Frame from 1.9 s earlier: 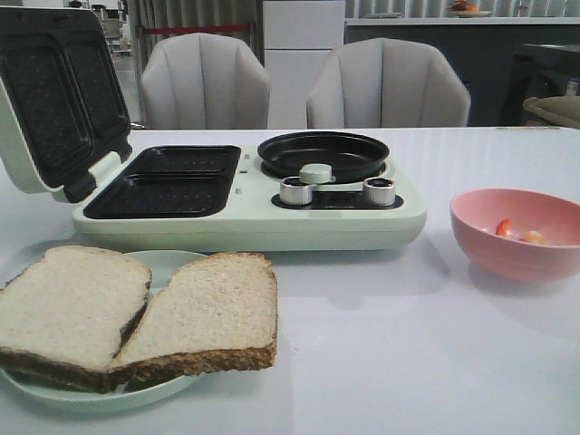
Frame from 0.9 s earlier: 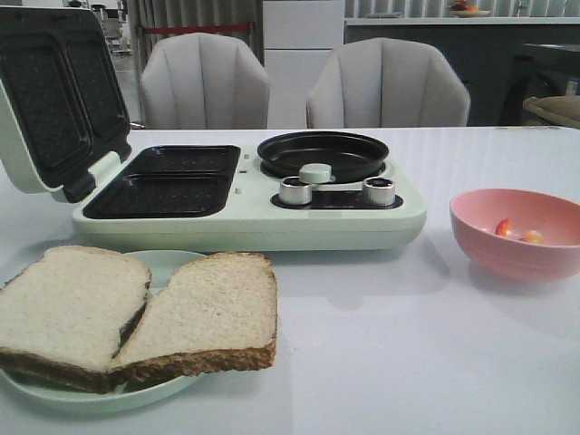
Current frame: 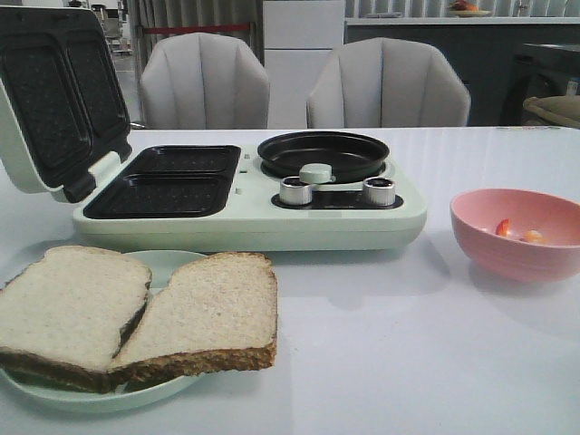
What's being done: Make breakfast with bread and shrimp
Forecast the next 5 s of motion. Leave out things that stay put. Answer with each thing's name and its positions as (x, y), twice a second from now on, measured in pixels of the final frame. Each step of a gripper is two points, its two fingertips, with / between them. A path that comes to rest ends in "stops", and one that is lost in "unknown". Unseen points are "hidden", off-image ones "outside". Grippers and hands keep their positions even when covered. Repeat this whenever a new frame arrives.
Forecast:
pale bread slice: (71, 315) (71, 315) (71, 315) (71, 315) (71, 315) (71, 315) (71, 315) (73, 314) (80, 268) (116, 157) (138, 88)
robot's left gripper: outside outside outside outside outside (10, 310)/outside (20, 325)/outside outside outside (55, 110)/(49, 137) (93, 55)/(92, 76)

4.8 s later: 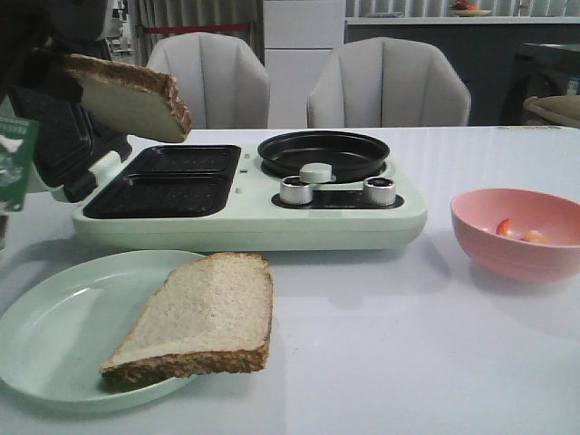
pale bread slice: (124, 97) (159, 75) (172, 108) (184, 143) (185, 147) (187, 150) stops
robot's left gripper: (72, 63)/(69, 86) (127, 46)/(128, 65) (165, 108)/(166, 123) (156, 145)/(158, 159) (160, 149)/(163, 175) (169, 124)/(180, 166) (108, 17)/(144, 58) outside outside stops

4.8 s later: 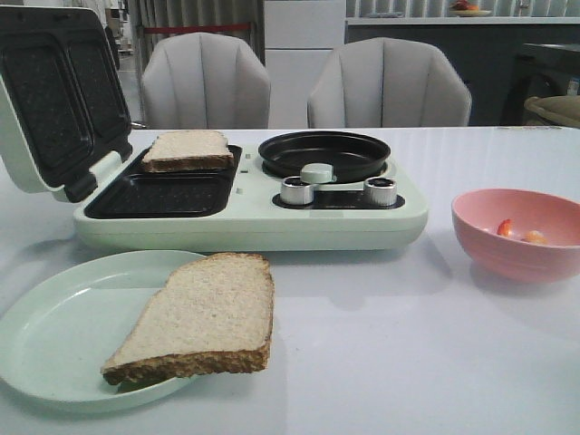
tan bread slice: (200, 319) (200, 319) (200, 319) (200, 319) (200, 319) (200, 319) (201, 315) (204, 295) (177, 141) (174, 154) (172, 168)
robot's right gripper: outside outside outside (520, 81)/outside (337, 207)/(377, 233) (287, 265)/(326, 298) (227, 262)/(274, 300) (227, 233)/(249, 251) (201, 72)/(220, 96) (174, 103)/(193, 121) (154, 117)/(188, 147)

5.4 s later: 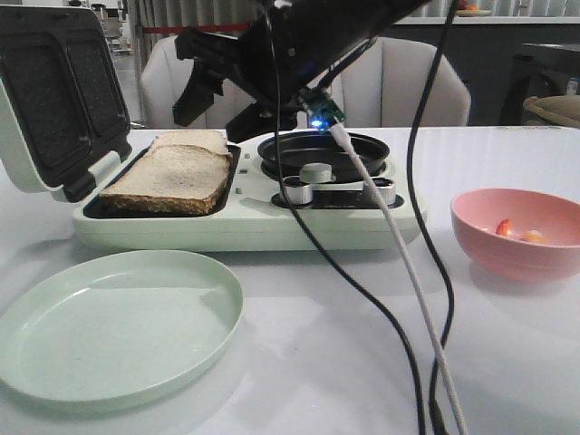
robot's right gripper: (187, 113)/(229, 130) (318, 37)/(360, 35) outside outside stops

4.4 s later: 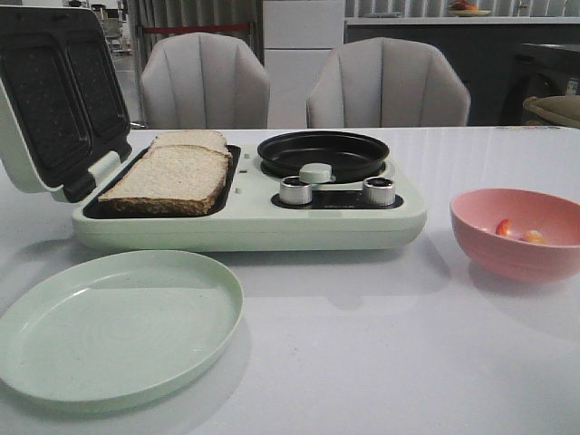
mint green sandwich maker lid: (58, 102) (60, 101) (62, 100) (101, 123) (140, 147) (163, 160) stops
robot's left gripper: outside outside (14, 69)/(33, 39) (98, 30)/(108, 7) (208, 118)/(219, 105) (207, 132)/(218, 123) (44, 3)/(59, 2) outside outside stops

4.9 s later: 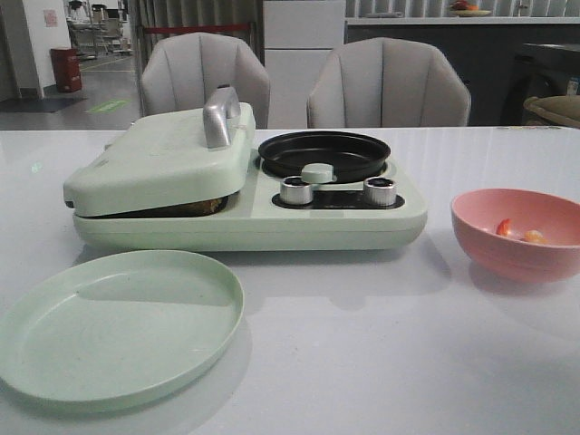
pink bowl: (521, 234) (521, 234) (521, 234) (531, 229) (539, 227) (539, 230) (539, 231) (537, 231) (516, 176) (483, 84) (383, 32)
shrimp pieces: (520, 235) (520, 235) (520, 235) hidden hidden (538, 233) (538, 233) (537, 233) (516, 180) (483, 94) (385, 57)
robot's right gripper: outside outside (553, 152)/outside (546, 201)/outside (542, 215)/outside (551, 196)/outside (558, 150)/outside outside (564, 216)/outside (530, 85)/(546, 90) (421, 34)/(435, 39)

